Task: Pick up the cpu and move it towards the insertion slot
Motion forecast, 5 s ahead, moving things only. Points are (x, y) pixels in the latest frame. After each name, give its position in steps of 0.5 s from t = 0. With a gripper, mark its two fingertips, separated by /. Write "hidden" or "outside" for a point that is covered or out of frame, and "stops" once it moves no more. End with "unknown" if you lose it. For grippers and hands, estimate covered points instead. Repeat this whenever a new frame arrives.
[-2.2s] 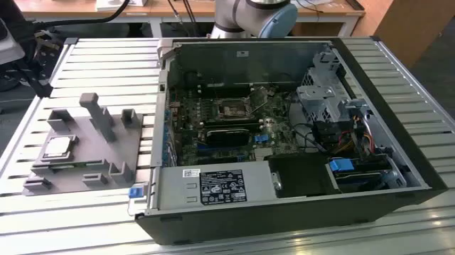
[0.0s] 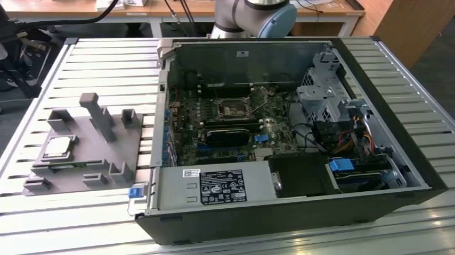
gripper: (39, 93)/(38, 93) (37, 94)/(37, 94) (38, 96)/(38, 96) (39, 98)/(38, 98) (36, 99)/(36, 99) (35, 100)/(35, 100) stops

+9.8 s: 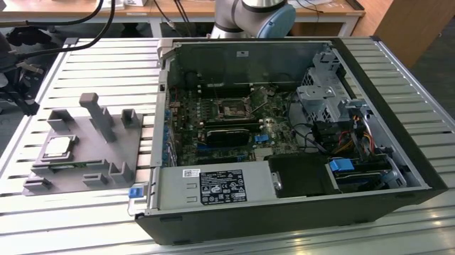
gripper: (37, 110)/(37, 110) (40, 111)/(32, 111) (45, 111)/(25, 112) (48, 111)/(19, 112) (47, 112)/(19, 113) (47, 113)/(19, 115) (48, 116)/(21, 118) (51, 118)/(22, 120) (54, 120)/(23, 122) (56, 122)/(25, 124) (57, 124)/(26, 126)

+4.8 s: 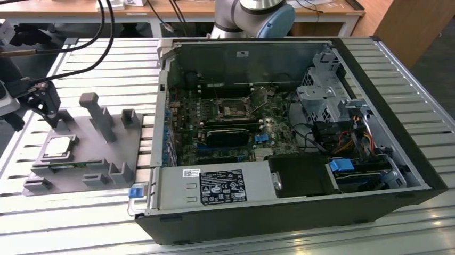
gripper: (56, 123)/(26, 125) (57, 124)/(27, 127) (58, 125)/(28, 127) (58, 126)/(28, 128) (59, 126)/(29, 129) (59, 127)/(29, 129) (60, 128)/(30, 130) (60, 129)/(31, 131) stops

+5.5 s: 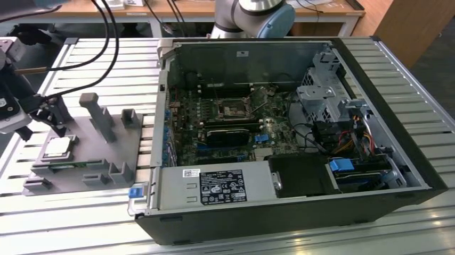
gripper: (64, 133)/(34, 135) (68, 134)/(32, 137) (71, 136)/(32, 139) (73, 138)/(34, 141) (74, 139)/(36, 142) (75, 140)/(37, 143) (76, 141)/(37, 144) (76, 142)/(38, 145) (76, 143)/(39, 146) (77, 144)/(40, 147) (76, 145)/(43, 148)

